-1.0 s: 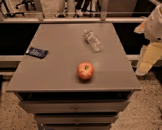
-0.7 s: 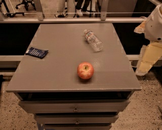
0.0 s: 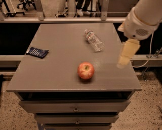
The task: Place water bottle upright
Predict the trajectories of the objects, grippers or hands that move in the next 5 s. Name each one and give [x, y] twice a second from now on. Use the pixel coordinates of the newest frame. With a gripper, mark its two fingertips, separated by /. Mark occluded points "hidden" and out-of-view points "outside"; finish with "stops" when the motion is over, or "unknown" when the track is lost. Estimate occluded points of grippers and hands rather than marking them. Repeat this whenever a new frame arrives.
clear plastic water bottle: [94, 41] [94, 41] [94, 41] [94, 41] [94, 41] [94, 41] [94, 41] [94, 38] [95, 30] [100, 27] [102, 28]
robot gripper: [120, 66]/[118, 29] [99, 54]/[103, 27] [88, 45]/[99, 25] [83, 39]/[100, 24] [79, 37]/[101, 25] [82, 38]/[97, 30] [84, 40]/[93, 34] [84, 35]/[92, 30] [84, 27]/[88, 23] [90, 23]/[92, 18] [95, 23]/[98, 17]

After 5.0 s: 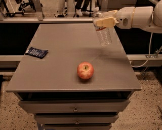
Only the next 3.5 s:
clear plastic water bottle: [102, 28] [102, 31] [101, 35] [101, 37] [102, 37] stops
robot gripper: [95, 23]/[98, 17] [96, 27]/[100, 20] [97, 31]/[101, 24] [98, 34]/[102, 27] [98, 35]/[104, 27] [102, 41]/[109, 27] [105, 47]/[115, 27] [108, 51]/[118, 27]

